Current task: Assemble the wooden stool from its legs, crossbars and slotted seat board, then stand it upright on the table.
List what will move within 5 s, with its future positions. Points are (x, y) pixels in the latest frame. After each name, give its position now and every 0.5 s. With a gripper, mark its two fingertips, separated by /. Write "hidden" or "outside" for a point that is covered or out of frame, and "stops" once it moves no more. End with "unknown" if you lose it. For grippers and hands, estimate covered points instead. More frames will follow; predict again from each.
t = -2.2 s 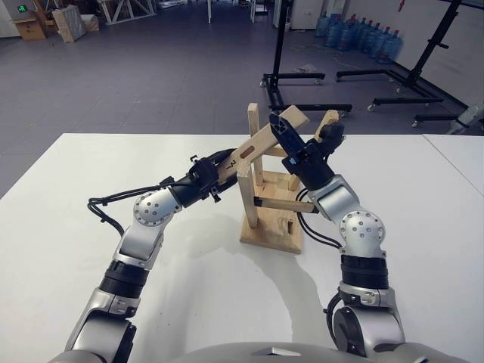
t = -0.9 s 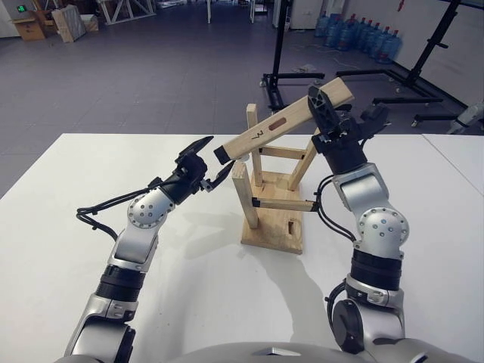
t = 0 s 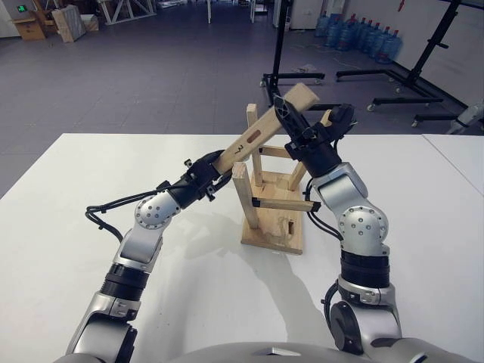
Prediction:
wooden stool leg: (259, 131) (236, 117) (244, 131) (246, 138) (265, 136) (297, 131) (330, 125) (339, 188) (321, 198) (312, 204) (311, 203)
left gripper: (226, 150)/(234, 171) (210, 146)/(228, 158) (217, 166)/(230, 181) (220, 177)/(232, 193) (217, 175)/(227, 190) (211, 168)/(220, 181) (205, 160)/(212, 172) (183, 134)/(194, 136) (209, 119)/(219, 126) (214, 137)/(224, 145) (212, 137)/(222, 145)
right gripper: (275, 95)/(286, 99) (295, 88)/(306, 92) (278, 107)/(288, 109) (258, 118)/(272, 117) (271, 115)/(285, 112) (307, 108)/(319, 104) (343, 101)/(352, 95) (346, 171)/(349, 161) (328, 180)/(330, 169) (319, 189)/(320, 176) (316, 193)/(318, 179)

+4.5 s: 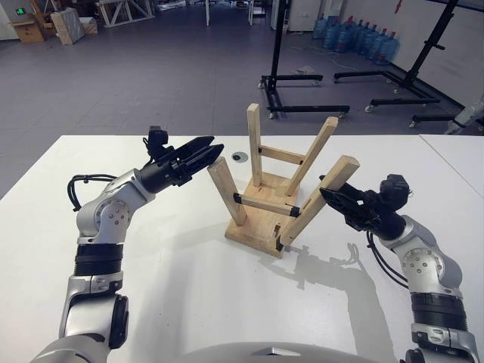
wooden stool: (273, 193) (272, 192) (270, 192) (269, 191) (267, 191) (260, 188) (257, 185) (256, 184) (259, 183) (267, 182) (273, 182)
wooden stool leg: (312, 204) (311, 203) (310, 203) (308, 203) (302, 202) (295, 198) (291, 196) (288, 194) (293, 193) (303, 193) (311, 192)
left gripper: (214, 137)/(224, 145) (212, 137)/(222, 145) (211, 136)/(221, 145) (210, 135)/(221, 144) (212, 135)/(223, 144) (231, 148)/(243, 158) (234, 152)/(248, 162) (231, 152)/(247, 162) (237, 149)/(252, 160) (247, 144)/(261, 156) (256, 140)/(271, 152)
right gripper: (319, 189)/(320, 176) (316, 193)/(318, 179) (314, 197)/(316, 181) (310, 200)/(313, 183) (303, 201)/(305, 184) (294, 198)/(296, 181) (290, 196)/(291, 179) (288, 194)/(288, 177) (289, 189)/(290, 171) (292, 183)/(297, 162) (292, 169)/(302, 142)

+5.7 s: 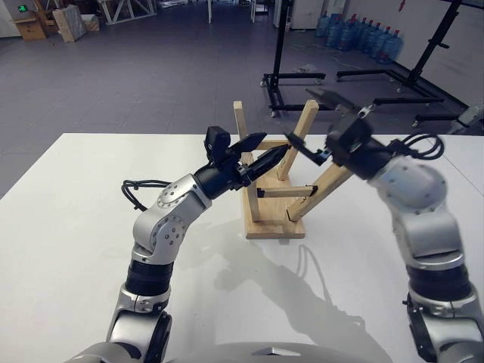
wooden stool: (278, 182) (277, 182) (276, 182) (278, 182) (277, 181) (275, 178) (272, 177) (268, 175) stops
wooden stool leg: (320, 188) (320, 188) (319, 188) (321, 188) (318, 188) (316, 184) (309, 183) (303, 183) (299, 182) stops
left gripper: (267, 134)/(289, 146) (262, 135)/(284, 146) (259, 135)/(280, 144) (257, 138)/(278, 147) (259, 142)/(279, 152) (262, 139)/(283, 150) (252, 132)/(272, 142) (241, 126)/(261, 134) (234, 122)/(255, 129) (234, 122)/(253, 130) (226, 114)/(247, 122)
right gripper: (285, 134)/(307, 90) (278, 140)/(305, 112) (262, 175)/(281, 152) (365, 104)/(378, 101) (321, 144)/(337, 141) (314, 135)/(343, 131) (303, 138)/(329, 133) (292, 141)/(316, 134) (295, 120)/(319, 111) (299, 99)/(324, 85) (298, 117)/(322, 103)

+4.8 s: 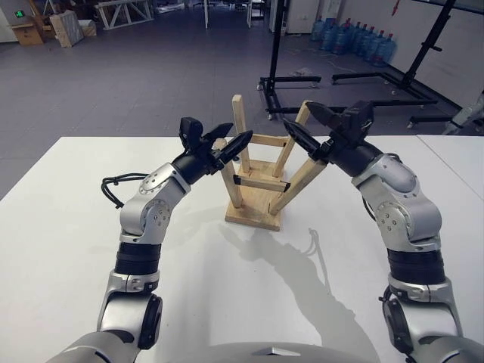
wooden stool: (265, 175) (265, 173) (259, 177) (253, 181) (252, 181) (252, 182) (253, 182) (254, 205) (255, 234) (255, 253) (254, 258)
wooden stool leg: (296, 184) (296, 184) (266, 191) (235, 199) (229, 200) (228, 200) (233, 203) (224, 208) (211, 213) (204, 217) (206, 219)
left gripper: (233, 123)/(253, 131) (216, 100)/(238, 108) (204, 103)/(226, 113) (192, 107)/(213, 117) (183, 144)/(202, 154) (194, 221)/(206, 241) (223, 215)/(240, 233) (220, 226)/(237, 240) (209, 241)/(223, 252) (193, 242)/(205, 249) (169, 221)/(180, 224)
right gripper: (284, 119)/(306, 102) (321, 113)/(346, 105) (331, 106)/(352, 91) (341, 98)/(359, 78) (310, 128)/(329, 107) (349, 196)/(360, 181) (330, 193)/(343, 178) (331, 200)/(341, 184) (337, 209)/(344, 192) (342, 222)/(346, 204) (345, 240)/(350, 222)

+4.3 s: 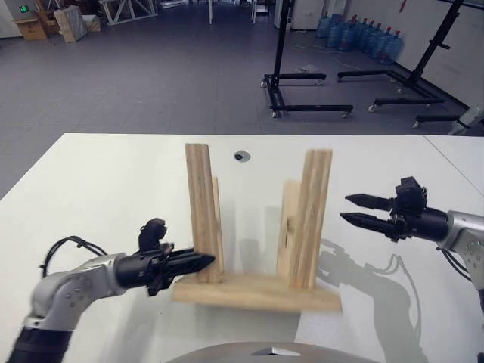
wooden stool: (256, 251) (254, 256) (253, 261) (262, 264) (265, 259) (251, 231) (253, 229) (256, 228) (257, 228) (258, 228) (267, 222)
wooden stool leg: (203, 216) (205, 219) (207, 221) (214, 227) (217, 226) (205, 203) (207, 202) (209, 201) (211, 200) (212, 200) (217, 187)
left gripper: (203, 250)/(216, 259) (179, 230)/(190, 234) (155, 209)/(164, 209) (176, 251)/(179, 266) (191, 274)/(190, 300) (183, 237)/(187, 258) (186, 251)/(189, 274) (190, 264)/(191, 290) (197, 263)/(200, 286) (204, 262)/(209, 282) (200, 244)/(207, 259)
right gripper: (340, 214)/(345, 197) (343, 233)/(349, 215) (346, 252)/(352, 233) (327, 301)/(335, 267) (307, 329)/(316, 285) (289, 279)/(299, 247) (299, 276)/(312, 246) (309, 274)/(325, 245) (307, 273)/(321, 248) (304, 273)/(317, 251) (324, 258)/(336, 244)

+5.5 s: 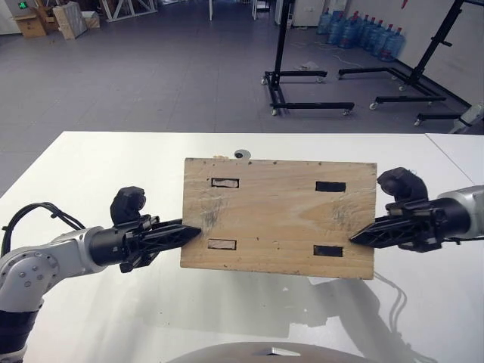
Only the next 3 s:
wooden stool: (277, 214) (284, 228) (271, 234) (270, 235) (269, 236) (261, 183) (255, 154)
left gripper: (194, 222)/(202, 231) (198, 222)/(206, 225) (189, 206)/(197, 206) (178, 258)/(188, 259) (188, 299)/(187, 310) (217, 225)/(221, 233) (220, 170)/(237, 177)
right gripper: (349, 240)/(360, 234) (370, 238)/(380, 234) (349, 216)/(358, 221) (355, 264)/(377, 262) (342, 301)/(366, 296) (283, 224)/(286, 220) (263, 173)/(271, 161)

